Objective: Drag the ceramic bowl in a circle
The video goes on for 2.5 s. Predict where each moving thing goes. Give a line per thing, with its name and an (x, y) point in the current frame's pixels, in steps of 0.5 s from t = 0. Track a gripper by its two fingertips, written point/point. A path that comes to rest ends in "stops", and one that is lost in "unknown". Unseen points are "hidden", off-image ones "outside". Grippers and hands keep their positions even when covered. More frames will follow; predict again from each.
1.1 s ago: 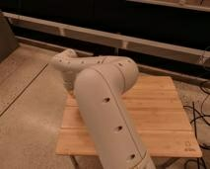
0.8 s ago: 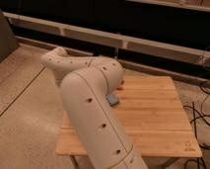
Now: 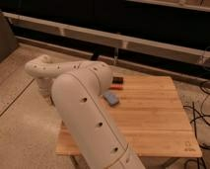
dark ceramic bowl: (64, 103) (72, 109) (80, 103) (77, 100) stops
robot's right gripper: (52, 106)/(53, 106) (61, 111)/(63, 111) (68, 105)/(70, 104) (62, 106)/(71, 102) (58, 108)/(75, 99) (59, 108)/(76, 99)

